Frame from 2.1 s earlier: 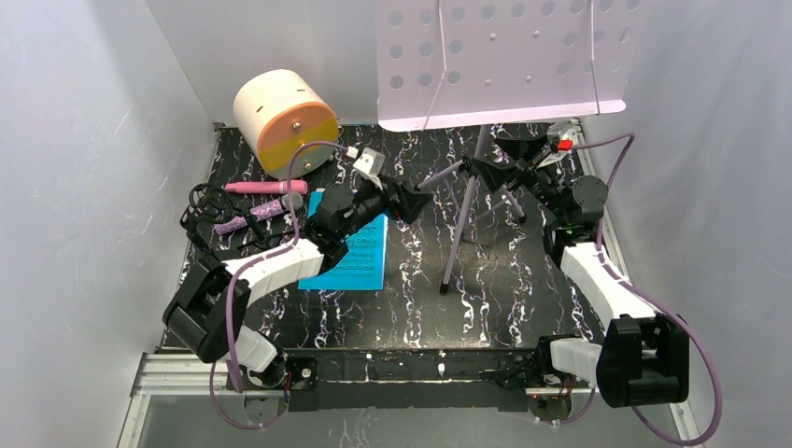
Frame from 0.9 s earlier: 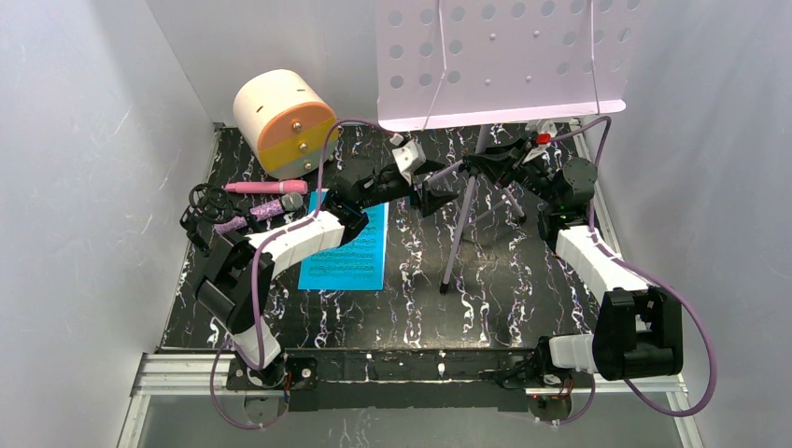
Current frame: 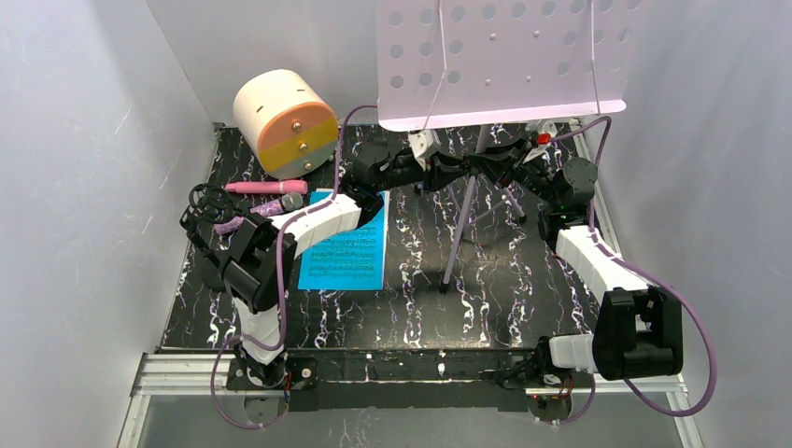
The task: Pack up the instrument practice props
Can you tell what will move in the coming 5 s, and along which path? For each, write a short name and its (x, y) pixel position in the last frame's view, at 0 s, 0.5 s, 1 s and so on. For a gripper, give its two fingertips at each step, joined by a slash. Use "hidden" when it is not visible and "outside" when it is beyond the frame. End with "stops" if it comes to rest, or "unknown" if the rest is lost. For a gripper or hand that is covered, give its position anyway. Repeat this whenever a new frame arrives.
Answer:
robot's left gripper: (465, 165)/(467, 171) (468, 167)/(469, 169) (466, 168)/(467, 167) (459, 171)/(462, 164) (435, 162)/(450, 166) (434, 163)/(449, 198) (456, 175)/(459, 202) (451, 162)/(458, 187) (461, 153)/(466, 174) (463, 159)/(464, 168) (461, 163)/(464, 172)

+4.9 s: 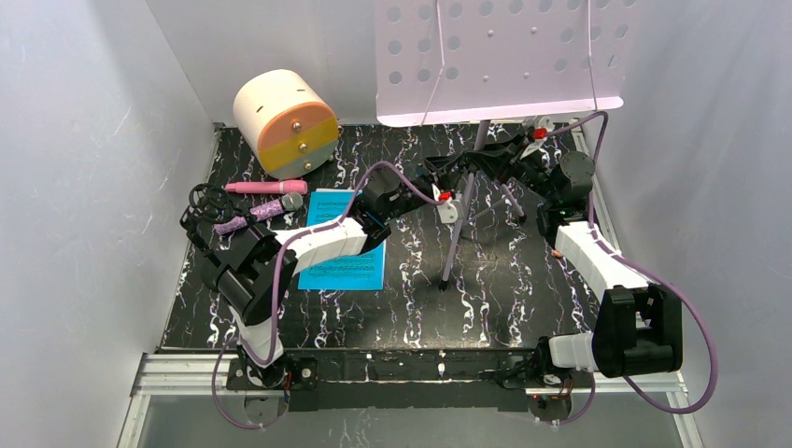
lilac tripod music stand: (499, 80) (496, 82) (494, 80) (494, 80) (494, 80) (494, 80) (494, 80) (494, 80) (491, 81) (482, 84) (485, 83)
robot's left gripper: (462, 161)/(465, 170) (460, 165)/(465, 173) (458, 170)/(458, 170) (441, 167)/(450, 167) (441, 170)/(452, 190) (454, 168)/(460, 184) (455, 161)/(459, 171) (461, 161)/(463, 166) (458, 161)/(459, 161) (447, 166)/(447, 165) (434, 163)/(438, 155)

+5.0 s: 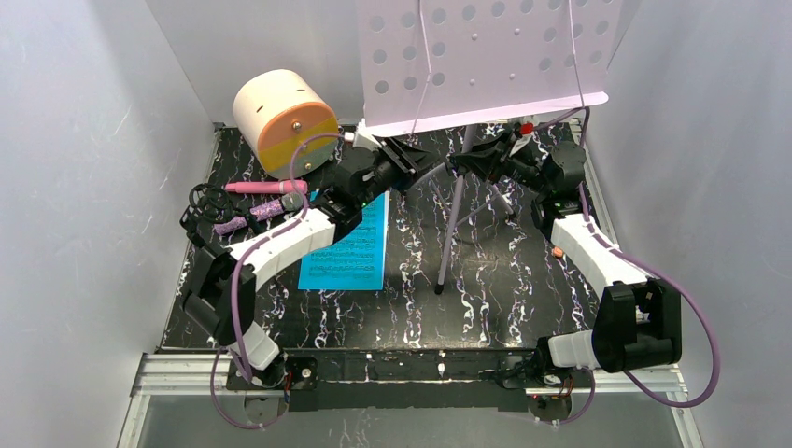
robot's left gripper: (433, 162)/(438, 155) (420, 159)/(437, 177) (437, 163)/(444, 189) (454, 165)/(456, 180) (452, 167)/(453, 170) (453, 165)/(454, 167) (452, 165)/(453, 164) (432, 168)/(442, 162) (420, 165)/(435, 182) (443, 168)/(451, 198) (451, 164)/(454, 184)

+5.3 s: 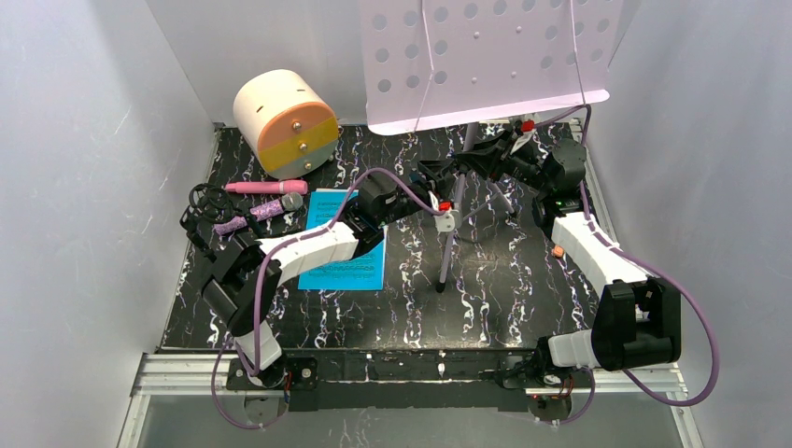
robot's left gripper: (454, 164)/(456, 177) (455, 167)/(456, 169) (453, 167)/(455, 167) (448, 171)/(453, 165) (430, 165)/(445, 181) (440, 162)/(451, 194) (446, 158)/(455, 190) (454, 167)/(458, 188) (454, 164)/(456, 175) (455, 167)/(456, 169) (450, 169)/(452, 169)

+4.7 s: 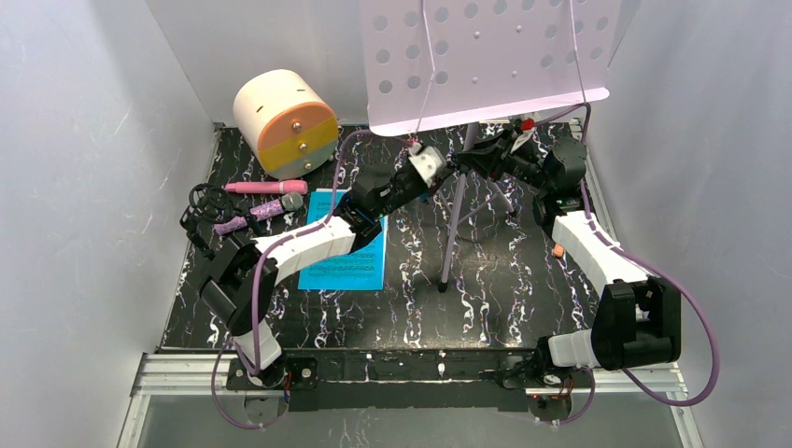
robot's left gripper: (454, 168)/(455, 170) (452, 169)/(453, 169) (426, 173)/(445, 175) (429, 153)/(450, 186) (445, 158)/(453, 191) (453, 166)/(456, 180) (451, 165)/(452, 167) (450, 168)/(451, 167) (413, 159)/(427, 150) (432, 137)/(451, 147) (453, 123)/(468, 135)

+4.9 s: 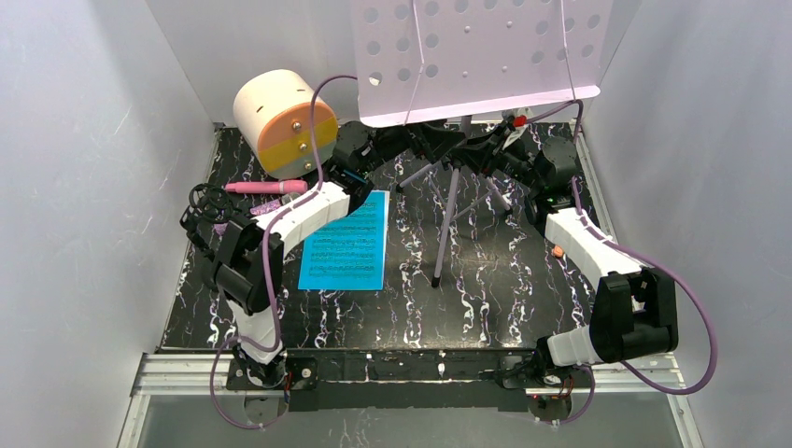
lilac tripod music stand: (476, 75) (476, 75) (483, 80) (480, 82) (475, 83) (477, 88) (487, 94) (448, 93) (428, 99) (432, 100) (447, 96)
robot's left gripper: (449, 121)/(464, 133) (470, 122)/(474, 126) (475, 128)/(477, 131) (472, 128)/(474, 131) (470, 129)/(473, 132) (473, 137)/(476, 140) (483, 147)/(486, 150) (465, 148)/(469, 150) (454, 149)/(459, 152) (457, 149)/(462, 151) (465, 148)/(469, 151)
robot's right gripper: (452, 148)/(456, 143) (451, 148)/(456, 143) (460, 161)/(476, 151) (448, 201)/(461, 194) (444, 212)/(448, 210) (448, 213)/(452, 211) (455, 205)/(459, 203) (457, 206)/(461, 204) (452, 201)/(481, 186) (435, 196)/(461, 180) (435, 198)/(452, 187)

